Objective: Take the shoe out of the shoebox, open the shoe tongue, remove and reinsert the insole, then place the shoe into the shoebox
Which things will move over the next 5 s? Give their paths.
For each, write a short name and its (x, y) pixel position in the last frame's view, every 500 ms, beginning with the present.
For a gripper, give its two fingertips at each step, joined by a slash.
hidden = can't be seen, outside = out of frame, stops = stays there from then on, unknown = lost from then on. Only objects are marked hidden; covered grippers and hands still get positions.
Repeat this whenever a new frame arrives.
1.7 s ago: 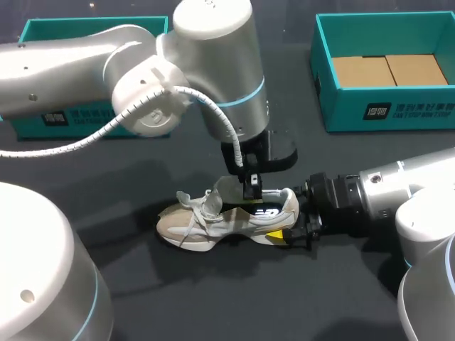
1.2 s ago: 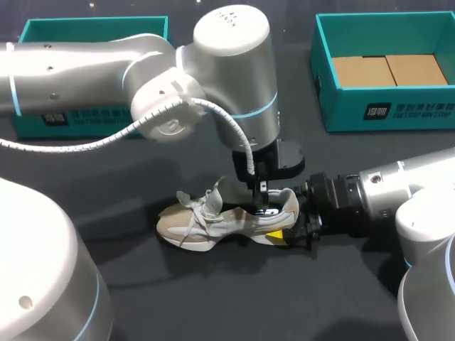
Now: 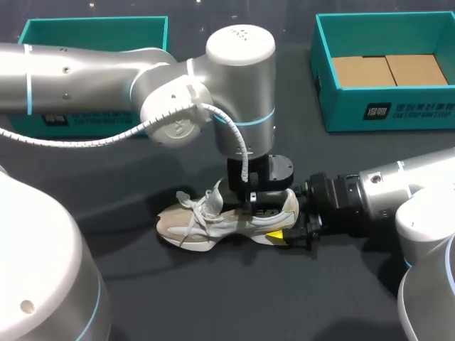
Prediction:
black and blue insole: (233, 216) (233, 216) (233, 217) (233, 216) (233, 213) (234, 209) (240, 202) (244, 203) stops
robot's left gripper: (249, 221)/(249, 221) (242, 221)/(242, 229) (242, 220)/(243, 233) (245, 221)/(245, 222) (239, 217)/(239, 218) (236, 211)/(236, 212) (251, 199)/(251, 200) (260, 187)/(264, 208) (259, 192)/(263, 219) (263, 194)/(265, 213) (262, 194)/(263, 214)

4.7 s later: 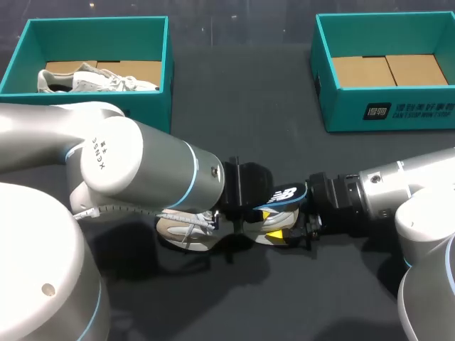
black and blue insole: (245, 205) (245, 205) (254, 200) (271, 189) (286, 171) (291, 149) (302, 124) (292, 113) (275, 113) (248, 131) (238, 140)
robot's left gripper: (263, 194)/(265, 213) (263, 194)/(264, 211) (272, 196)/(272, 198) (286, 188)/(287, 190) (312, 156)/(312, 158) (309, 151)/(309, 153) (323, 110)/(324, 111) (314, 106)/(314, 108) (282, 87)/(283, 88) (260, 111)/(259, 112) (246, 121)/(246, 122)

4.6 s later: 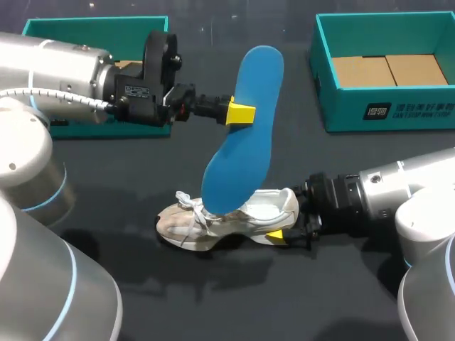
black and blue insole: (242, 135) (237, 142) (231, 149) (229, 151) stops
robot's left gripper: (253, 115)/(253, 115) (245, 123)/(245, 123) (240, 129)/(240, 130) (238, 131)/(238, 132) stops
robot's right gripper: (267, 237)/(265, 208) (267, 237)/(265, 208) (267, 237)/(265, 208) (267, 237)/(265, 208) (274, 238)/(274, 206) (289, 226)/(289, 195) (290, 221)/(295, 190) (283, 219)/(292, 189) (278, 219)/(290, 188) (267, 206)/(279, 176) (261, 206)/(273, 176)

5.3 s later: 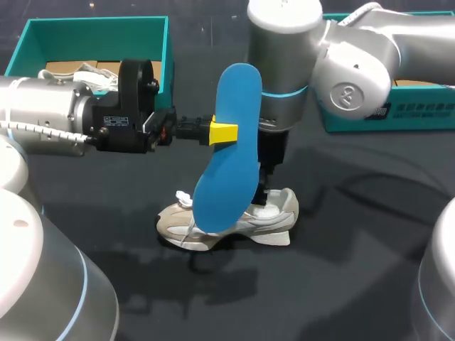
beige and white sneaker: (228, 220) (228, 220) (228, 220) (227, 216) (225, 212) (228, 205) (234, 201) (238, 200) (242, 201) (244, 203) (247, 203)
robot's right gripper: (258, 209)/(266, 178) (249, 206)/(256, 176) (249, 210)/(254, 183) (250, 206)/(251, 195) (251, 205)/(251, 204) (254, 200)/(255, 198) (257, 201)/(258, 200) (259, 206)/(261, 205) (259, 213)/(261, 212) (266, 214)/(268, 213) (267, 216)/(269, 215)

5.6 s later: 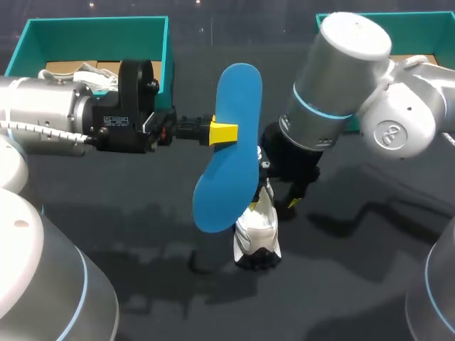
black and blue insole: (229, 151) (229, 151) (231, 148) (233, 147) (233, 148) (232, 148) (226, 141) (225, 135) (229, 133) (237, 132) (249, 131)
robot's left gripper: (237, 132)/(237, 132) (237, 132)/(237, 132) (237, 132)/(237, 133) (241, 129)/(241, 131) (240, 140)/(240, 143) (230, 156)/(230, 158) (222, 159)/(223, 161) (229, 152)/(229, 154) (235, 146)/(235, 147) (243, 148)/(243, 150) (258, 146)/(257, 147)
robot's right gripper: (251, 208)/(284, 205) (256, 193)/(292, 193) (279, 178)/(310, 180) (292, 154)/(315, 162) (295, 141)/(314, 155) (295, 130)/(313, 150) (291, 107)/(306, 136) (285, 105)/(299, 133) (269, 106)/(282, 130) (261, 108)/(272, 131) (259, 117)/(264, 134)

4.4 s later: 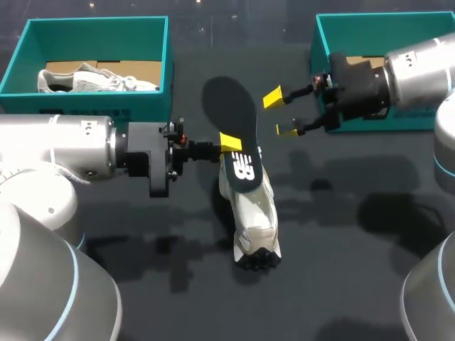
black and blue insole: (234, 133) (248, 131) (253, 130) (258, 129) (262, 131) (264, 134) stops
robot's left gripper: (240, 148)/(240, 149) (255, 147)/(254, 148) (265, 147)/(265, 148) (269, 147)/(268, 148) (261, 136)/(255, 149) (236, 122)/(220, 150) (229, 85)/(206, 117) (242, 61)/(212, 93) (270, 54)/(229, 79) (287, 55)/(241, 70) (296, 57)/(250, 68)
robot's right gripper: (263, 106)/(276, 129) (258, 116)/(265, 135) (256, 121)/(259, 134) (255, 126)/(256, 129) (257, 129)/(258, 130) (260, 133)/(260, 134) stops

